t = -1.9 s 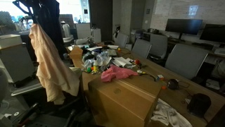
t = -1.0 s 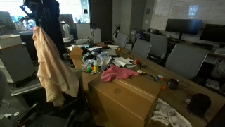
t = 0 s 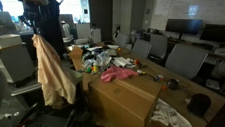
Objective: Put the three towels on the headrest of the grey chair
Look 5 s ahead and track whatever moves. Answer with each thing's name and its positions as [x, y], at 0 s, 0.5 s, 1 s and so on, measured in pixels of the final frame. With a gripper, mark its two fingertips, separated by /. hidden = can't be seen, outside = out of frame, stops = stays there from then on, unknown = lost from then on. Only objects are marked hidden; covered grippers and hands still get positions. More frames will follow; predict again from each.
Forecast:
peach towel: [54, 74] [52, 73] [51, 72] [51, 72] [51, 72] [51, 71] [51, 71] [54, 81] [56, 87] stops
gripper: [37, 34]/[36, 34] [34, 32]/[34, 32] [35, 31]/[35, 31] [37, 32]/[37, 31] [38, 34]/[38, 34] [38, 33]/[38, 33] [36, 32]/[36, 32] [39, 32]/[34, 32] [46, 32]/[33, 31] [68, 26]/[56, 27] [91, 27]/[81, 28]

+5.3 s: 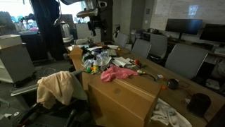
gripper: [105, 35]/[96, 36] [114, 45]/[105, 45] [113, 49]/[105, 47] [115, 58]/[107, 55] [113, 62]/[105, 59] [110, 67]/[103, 63] [112, 70]/[104, 67] [116, 68]/[109, 65] [116, 70]/[109, 67] [116, 72]/[110, 70] [115, 72]/[113, 71]

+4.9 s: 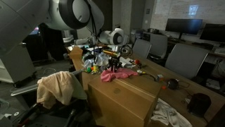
pink towel: [116, 74] [116, 73] [116, 68] [107, 58] [95, 50] [77, 47] [65, 48] [58, 53] [60, 57] [63, 60] [64, 63]
gripper: [115, 72]/[112, 71] [115, 68]/[114, 68] [115, 59]/[115, 59] [110, 41]/[109, 41] [92, 25]/[92, 25] [74, 18]/[73, 18] [60, 21]/[59, 21] [51, 27]/[50, 27] [55, 35]/[55, 35] [60, 40]/[59, 40] [65, 44]/[64, 44]

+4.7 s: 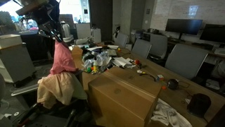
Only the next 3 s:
pink towel: [63, 61] [65, 64] [66, 65] [67, 71] [69, 82] stops
gripper: [61, 41]/[61, 41] [66, 45]/[65, 45] [68, 47]/[67, 47] [71, 47]/[70, 48] [77, 44]/[68, 49] [93, 37]/[80, 44] [101, 38]/[89, 40]

